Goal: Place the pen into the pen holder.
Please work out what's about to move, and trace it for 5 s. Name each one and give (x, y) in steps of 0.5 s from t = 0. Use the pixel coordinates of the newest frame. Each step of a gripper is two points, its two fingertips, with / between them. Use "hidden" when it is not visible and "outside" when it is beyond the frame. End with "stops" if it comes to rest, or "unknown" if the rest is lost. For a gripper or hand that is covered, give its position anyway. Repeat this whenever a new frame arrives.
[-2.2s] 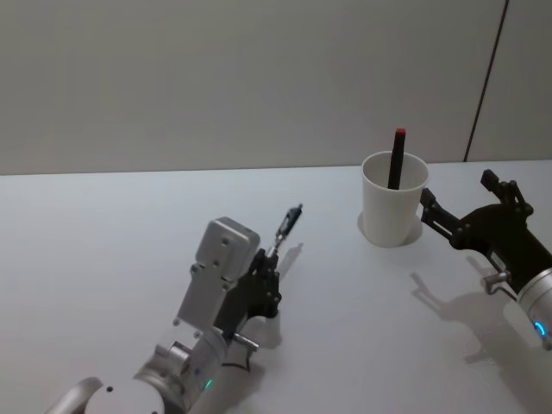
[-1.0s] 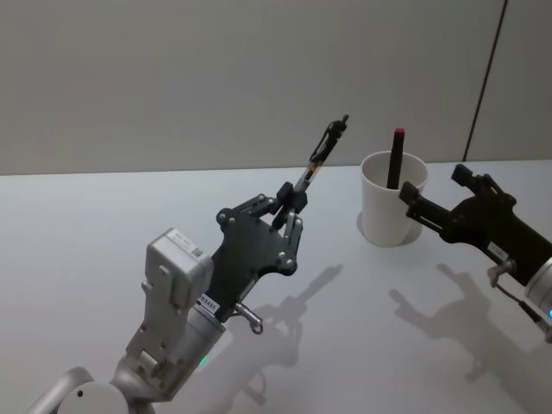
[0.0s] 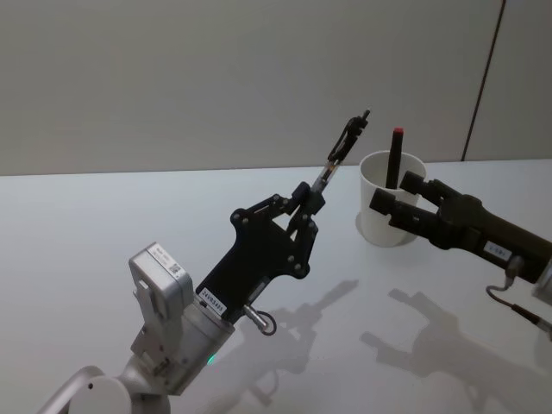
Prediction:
robot's right gripper: (375, 195)/(404, 177) (358, 183)/(387, 172) (333, 180)/(362, 171) (308, 180)/(339, 172) (298, 161)/(331, 155) (316, 138)/(347, 134) (323, 135)/(353, 131) (315, 140)/(349, 139) (307, 142)/(340, 139) (313, 140)/(346, 135) (311, 142)/(345, 136)

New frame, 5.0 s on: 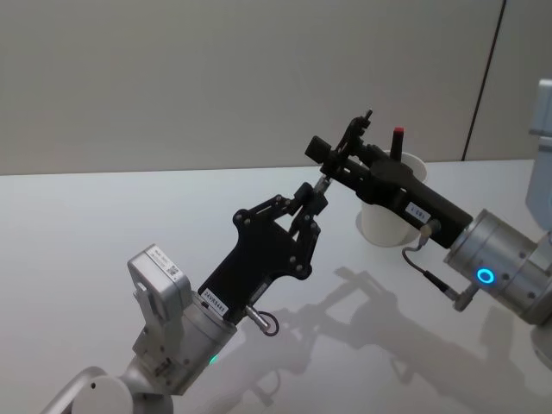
robot's right gripper: (311, 142)/(345, 136) (310, 141)/(342, 134) (310, 140)/(339, 133) (317, 137)/(332, 134) (324, 138)/(329, 136) stops

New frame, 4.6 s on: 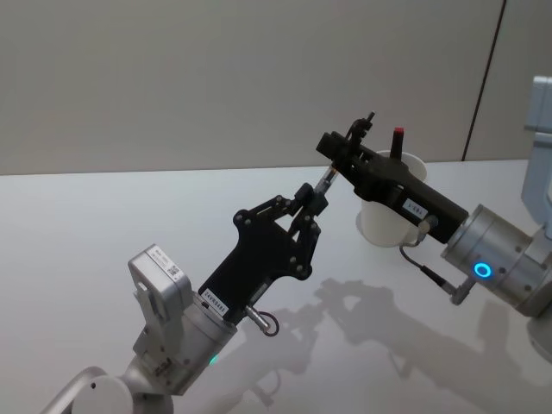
black and clear click pen: (329, 175) (329, 175) (329, 175) (329, 175) (333, 176) (339, 178) (341, 176) (353, 163) (387, 122) (419, 74) (441, 63)
robot's left gripper: (313, 188)/(321, 194) (313, 188)/(321, 194) (313, 188)/(321, 194) (313, 188)/(321, 194) (309, 182)/(327, 196) (298, 172)/(342, 205) (291, 168)/(348, 211) stops
robot's right gripper: (324, 138)/(330, 137) (325, 138)/(330, 137) (325, 138)/(330, 137) (325, 138)/(330, 137) (325, 138)/(330, 137) (325, 138)/(330, 137) (325, 138)/(330, 137) (338, 125)/(343, 123) (375, 78)/(382, 77) (405, 33)/(414, 30) (424, 28)/(433, 24)

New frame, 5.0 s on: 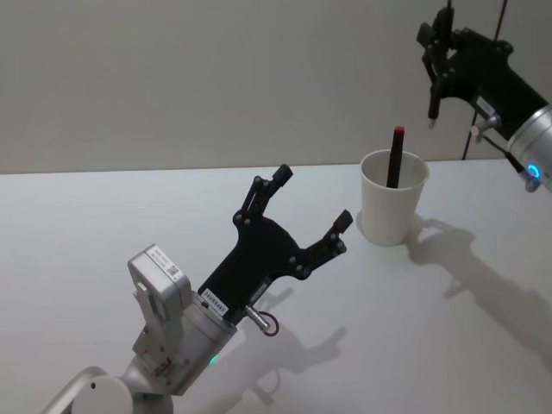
black and clear click pen: (441, 63) (441, 80) (428, 95) (407, 110) (394, 124) (389, 175) (388, 180) stops
robot's right gripper: (424, 28)/(433, 24) (426, 47)/(436, 42) (409, 63)/(418, 58) (387, 78)/(395, 73) (375, 94)/(383, 89) (370, 99)/(381, 93) (357, 105)/(389, 87) (350, 111)/(397, 84) (350, 111)/(398, 83) (373, 110)/(423, 78) (432, 113)/(487, 80)

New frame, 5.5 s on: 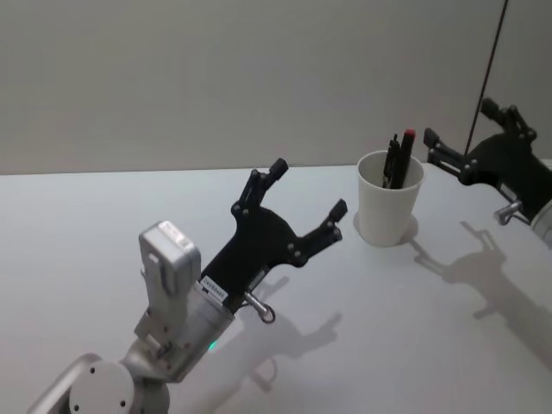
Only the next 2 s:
robot's left gripper: (286, 162)/(342, 201) (272, 154)/(328, 188) (250, 149)/(305, 179) (229, 145)/(285, 173) (229, 145)/(284, 173)
robot's right gripper: (426, 134)/(482, 104) (423, 167)/(481, 144) (424, 191)/(483, 172) stops

